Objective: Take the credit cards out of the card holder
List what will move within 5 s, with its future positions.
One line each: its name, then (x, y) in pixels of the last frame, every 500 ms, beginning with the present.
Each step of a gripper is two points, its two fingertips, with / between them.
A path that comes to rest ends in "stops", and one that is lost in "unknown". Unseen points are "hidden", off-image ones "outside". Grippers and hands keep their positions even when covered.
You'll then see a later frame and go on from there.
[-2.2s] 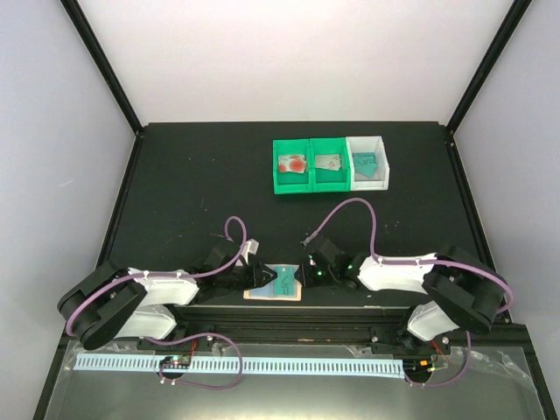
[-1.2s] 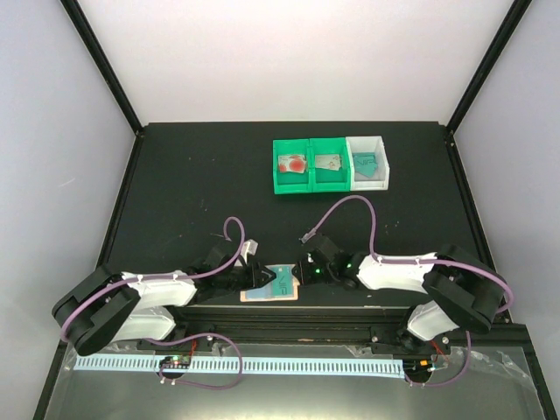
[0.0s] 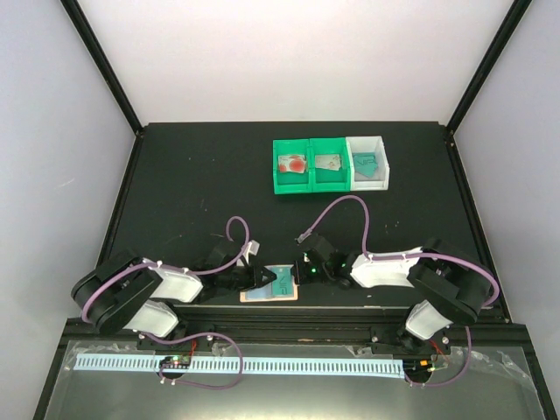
teal VIP credit card: (282, 281) (282, 281) (282, 281) (282, 281) (282, 282) (282, 282) (281, 281) (280, 280) (278, 278) (273, 276) (268, 273)
left gripper: (277, 276)/(276, 278) (277, 276)/(276, 279) (275, 277)/(274, 280) (275, 278)/(274, 281) (276, 278)/(275, 281) (276, 278)/(275, 281) (275, 277)/(274, 280) (274, 276)/(273, 279) (272, 275)/(271, 277) (267, 272)/(266, 275) (262, 269)/(261, 271)

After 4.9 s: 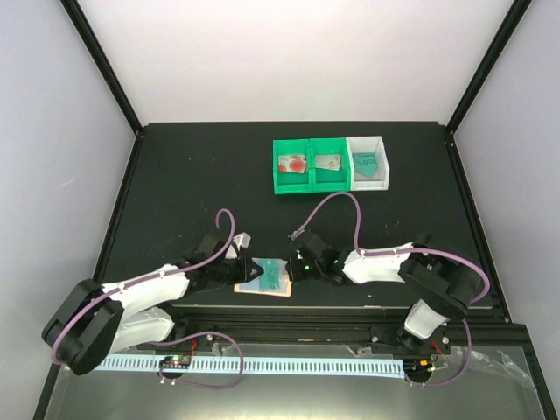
teal VIP credit card: (270, 274) (266, 266) (264, 257) (262, 252) (265, 258) (267, 265) (269, 274) (271, 284) (270, 275) (269, 256) (265, 241)
left gripper: (263, 270)/(263, 272) (260, 263)/(259, 266) (257, 256)/(256, 258) (255, 251)/(254, 253) (254, 252)/(253, 254) (254, 253)/(253, 255) (256, 262)/(255, 265) (259, 274)/(258, 276) (258, 267)/(257, 270) (254, 253)/(254, 255) (250, 239)/(249, 241)
right gripper: (285, 266)/(287, 270) (282, 262)/(284, 265) (278, 257)/(280, 261) (274, 256)/(277, 260) (273, 267)/(276, 270) (272, 277)/(275, 281) (275, 286)/(278, 289) (278, 295)/(282, 297) (278, 285)/(281, 288) (276, 267)/(277, 270) (273, 249)/(274, 252)

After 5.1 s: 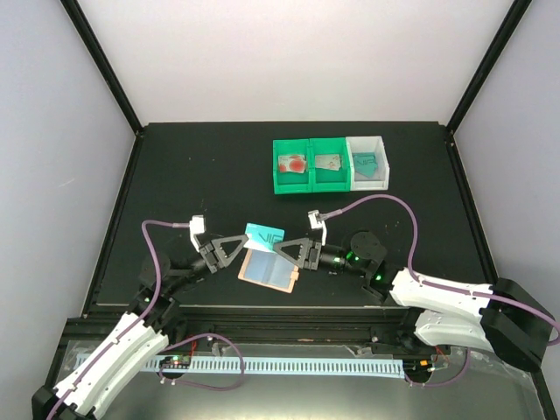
teal VIP credit card: (263, 238) (262, 234) (263, 231) (288, 216) (342, 186) (369, 168) (366, 164) (364, 161) (365, 165) stops
left gripper: (248, 236)/(248, 239) (248, 233)/(247, 235) (245, 231)/(244, 234) (249, 234)/(247, 239) (257, 242)/(254, 247) (263, 248)/(260, 253) (266, 251)/(264, 255) (269, 254)/(267, 257) (269, 254)/(267, 258) (261, 249)/(259, 254) (248, 235)/(245, 245)
right gripper: (273, 246)/(274, 249) (270, 242)/(271, 245) (271, 242)/(272, 244) (294, 226)/(295, 229) (345, 196)/(346, 199) (371, 177)/(372, 180) (369, 170)/(369, 173) (366, 163)/(367, 166) (367, 157)/(368, 162) (365, 160)/(368, 167) (358, 181)/(366, 194)

